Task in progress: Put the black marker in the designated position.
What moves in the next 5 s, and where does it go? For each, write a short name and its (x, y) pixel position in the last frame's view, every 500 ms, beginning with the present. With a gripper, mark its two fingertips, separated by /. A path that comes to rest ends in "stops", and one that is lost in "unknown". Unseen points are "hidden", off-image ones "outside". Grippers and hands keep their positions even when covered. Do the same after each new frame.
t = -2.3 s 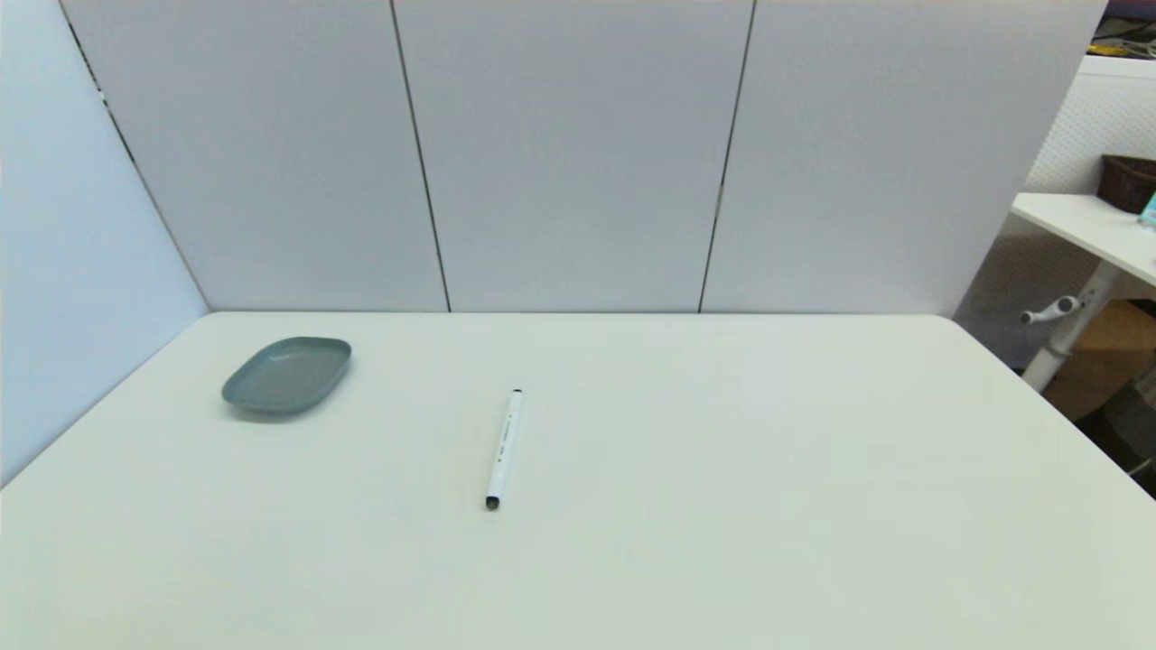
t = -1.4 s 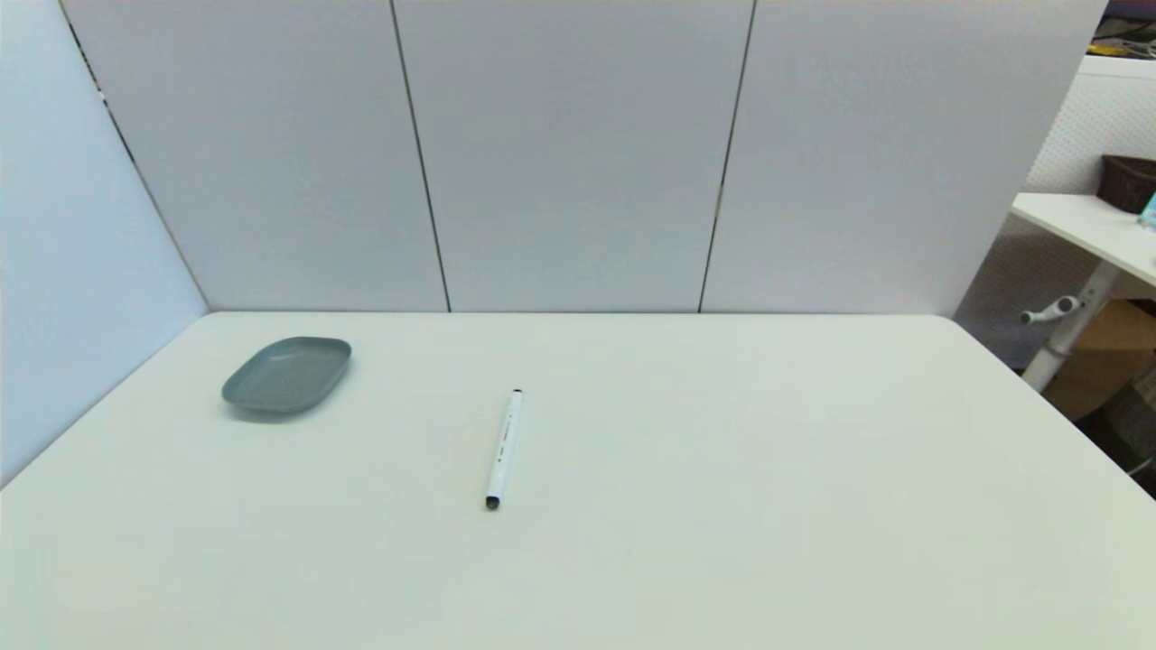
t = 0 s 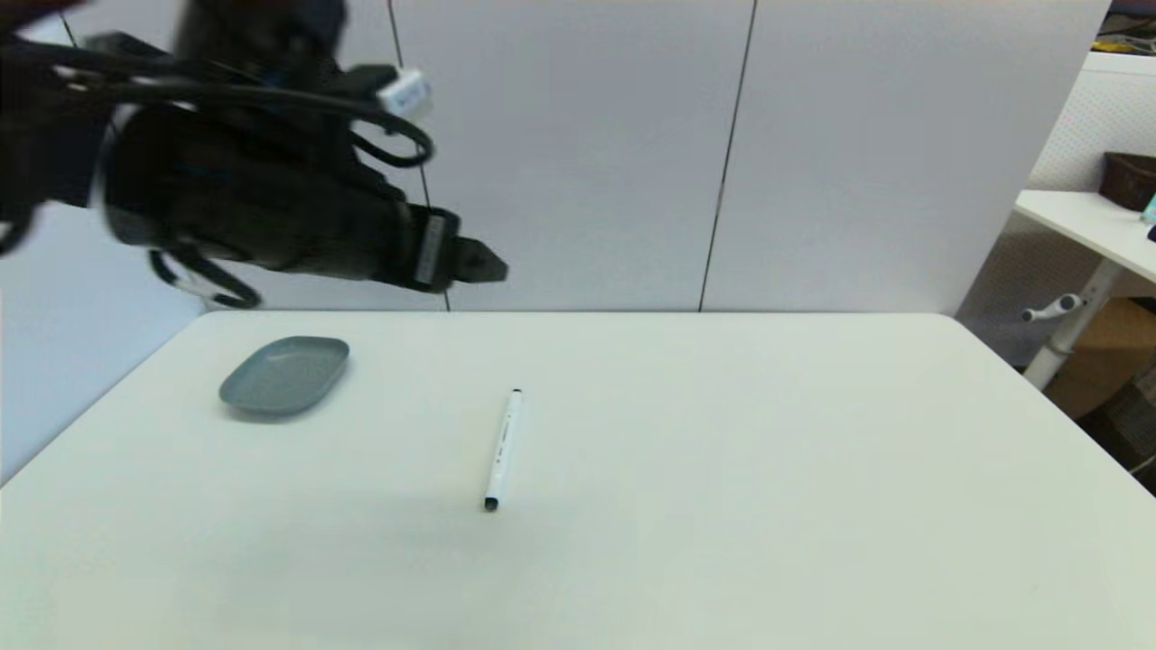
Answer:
white marker with black ends: (504, 448) (504, 448) (504, 448) (504, 448) (504, 448) (504, 448) (504, 448) (503, 446) (493, 421) (356, 360) (348, 359)
robot's left gripper: (400, 248)/(496, 272) (485, 371)/(571, 369) (469, 409)/(554, 412) (480, 410)/(563, 417) (472, 415)/(552, 429) (468, 419)/(547, 433) (470, 423)/(549, 437) (488, 426)/(526, 434) (501, 399)/(509, 401) (372, 334)/(381, 337) (360, 340)/(367, 341)

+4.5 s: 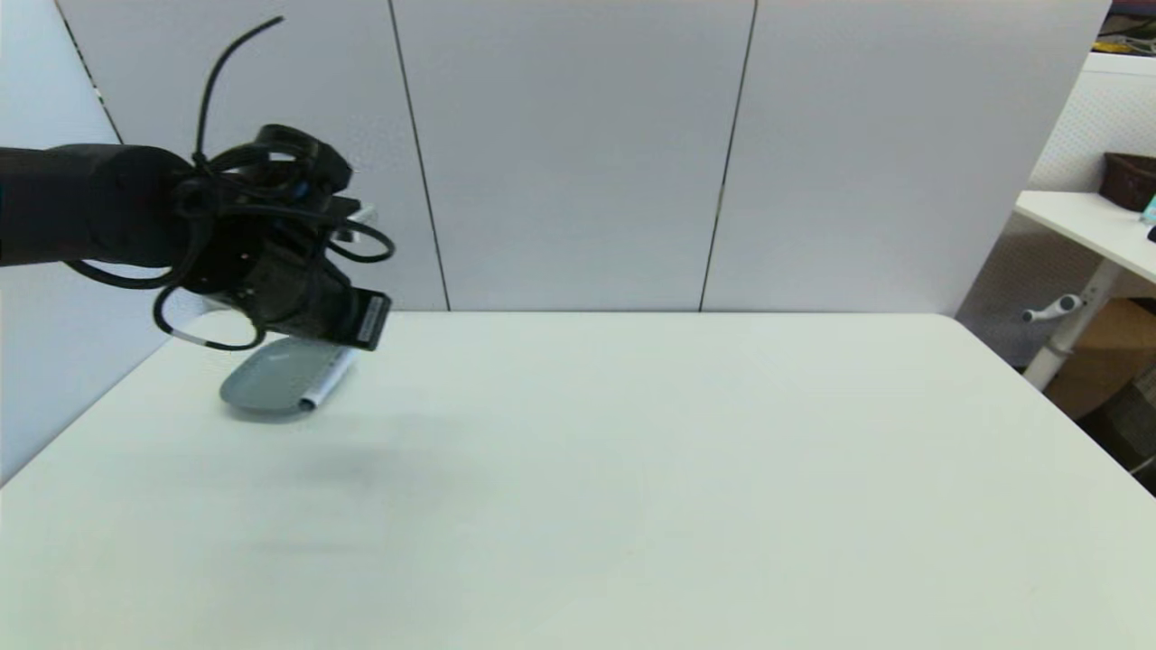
white marker with black ends: (347, 356) (350, 361) (371, 394) stops
robot's left gripper: (364, 334)/(372, 336) (362, 342)/(370, 343) (370, 363)/(391, 367) (349, 328)/(400, 338) (151, 205)/(254, 233) outside/(103, 563) outside outside stops

